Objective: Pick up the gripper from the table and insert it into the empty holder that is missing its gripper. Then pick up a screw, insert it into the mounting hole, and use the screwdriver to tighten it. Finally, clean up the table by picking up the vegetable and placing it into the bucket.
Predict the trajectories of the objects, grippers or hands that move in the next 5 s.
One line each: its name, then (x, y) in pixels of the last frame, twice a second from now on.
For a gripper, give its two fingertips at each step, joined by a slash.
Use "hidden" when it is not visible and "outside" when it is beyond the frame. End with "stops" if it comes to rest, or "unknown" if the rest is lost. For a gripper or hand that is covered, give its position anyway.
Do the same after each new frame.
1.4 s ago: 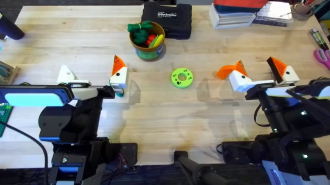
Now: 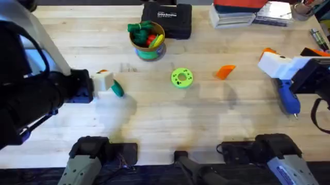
left gripper: (101, 77)/(100, 71) (88, 64)/(115, 64) (76, 51)/(129, 56) (87, 52)/(144, 61) (109, 63)/(154, 73) (109, 63)/(155, 74) (124, 68)/(165, 90) (137, 73)/(173, 106) (143, 77)/(175, 115) stops
right gripper: (266, 49)/(303, 49) (266, 49)/(303, 49) (266, 49)/(303, 49) (266, 49)/(303, 49) (266, 49)/(303, 49) (266, 49)/(303, 49) (266, 49)/(303, 49) (266, 49)/(303, 49) (248, 60)/(275, 55) (221, 78)/(232, 63) (221, 79)/(231, 64)

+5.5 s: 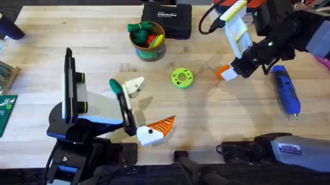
orange gripper finger: (225, 72) (229, 68) (212, 66) (196, 80) (180, 93) (167, 98) (159, 91) (151, 85) (147, 83) (144, 82) (142, 82)
left gripper: (144, 78)/(175, 116) (144, 78)/(175, 116) (144, 78)/(175, 116) (144, 78)/(175, 116) (144, 78)/(175, 116) (143, 77)/(175, 115) (142, 77)/(174, 113) (141, 76)/(174, 110) (139, 75)/(173, 108) (138, 74)/(173, 105) (137, 74)/(172, 104)
right gripper: (223, 76)/(228, 68) (228, 70)/(232, 66) (210, 66)/(213, 67) (196, 78)/(199, 80) (182, 89)/(185, 94) (171, 94)/(173, 100) (163, 87)/(166, 94) (155, 80)/(159, 88) (150, 77)/(153, 86) (145, 76)/(148, 85) (143, 75)/(146, 85)

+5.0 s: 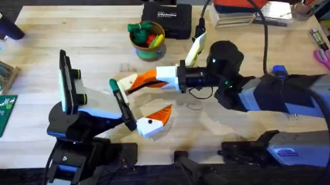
left gripper: (137, 74)/(172, 104) (138, 74)/(173, 105) (141, 76)/(174, 110) (143, 77)/(175, 114) (154, 83)/(175, 115) (162, 87)/(175, 116) stops
right gripper: (143, 75)/(146, 85) (143, 75)/(146, 85) (142, 77)/(147, 86) (140, 75)/(152, 89) (150, 62)/(164, 74) (158, 54)/(175, 63) (164, 65)/(177, 69) (170, 77)/(180, 74) (175, 86)/(181, 79) stops

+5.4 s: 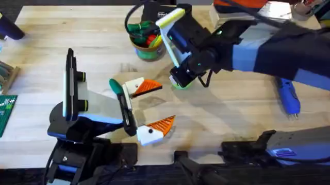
orange gripper finger: (146, 87) (146, 87) (146, 87) (145, 88) hidden hidden (146, 88) (146, 88) (151, 96) stops
small black screw: hidden hidden hidden hidden hidden hidden (136, 86) (136, 86) (139, 95) stops
left gripper: (162, 87)/(175, 116) (162, 87)/(175, 116) (162, 87)/(175, 116) (162, 87)/(175, 116) (162, 87)/(175, 115) (162, 87)/(175, 115) (162, 87)/(175, 115) (162, 87)/(175, 116) (166, 94)/(169, 101) (166, 95)/(167, 97) (166, 95)/(167, 96)
right gripper: (177, 83)/(179, 81) (161, 82)/(163, 79) (145, 81)/(148, 79) (135, 87)/(138, 85) (134, 90)/(138, 85) (132, 94)/(138, 86) (141, 81)/(150, 67) (175, 70)/(188, 56) (193, 92)/(199, 78) (219, 90)/(228, 78) (250, 80)/(263, 71)

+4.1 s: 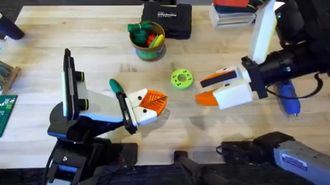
blue electric screwdriver: (286, 91) (286, 91) (286, 91) (286, 91) (285, 91) (285, 90) (285, 89) (290, 84) (317, 65) (305, 51) (257, 37)
right gripper: (195, 98)/(200, 83) (225, 88)/(235, 76) (256, 78)/(271, 70) (267, 76)/(285, 69) (266, 80)/(285, 74) (266, 83)/(285, 77) (271, 79)/(284, 75) (279, 72)/(291, 70) (312, 50)/(324, 50) (303, 34)/(316, 35) (253, 20)/(267, 16)

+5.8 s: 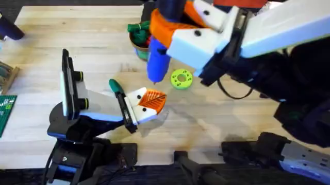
blue electric screwdriver: (166, 30) (146, 37) (133, 43) (130, 49) (130, 51) (129, 50) (135, 40) (155, 18) (199, 39) (202, 49) (197, 53)
right gripper: (152, 17)/(166, 6) (131, 28)/(144, 16) (117, 41)/(129, 27) (114, 49)/(125, 34) (114, 51)/(126, 36) (112, 51)/(125, 36) (119, 42)/(131, 27) (139, 23)/(152, 6) (195, 41)/(199, 29) (205, 58)/(211, 36) (205, 68)/(213, 38)

